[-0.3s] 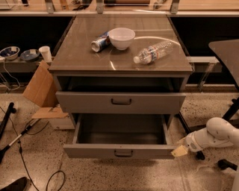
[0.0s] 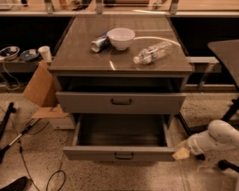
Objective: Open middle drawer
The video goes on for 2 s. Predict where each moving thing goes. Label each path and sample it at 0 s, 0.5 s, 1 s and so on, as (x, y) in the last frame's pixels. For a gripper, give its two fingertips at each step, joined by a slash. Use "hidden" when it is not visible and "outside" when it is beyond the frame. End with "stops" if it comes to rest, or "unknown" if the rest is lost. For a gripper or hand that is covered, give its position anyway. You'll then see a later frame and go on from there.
robot gripper: (173, 156)/(175, 147) (173, 158)/(175, 149) (173, 158)/(176, 149) (174, 161)/(178, 151) (173, 163)/(181, 151)

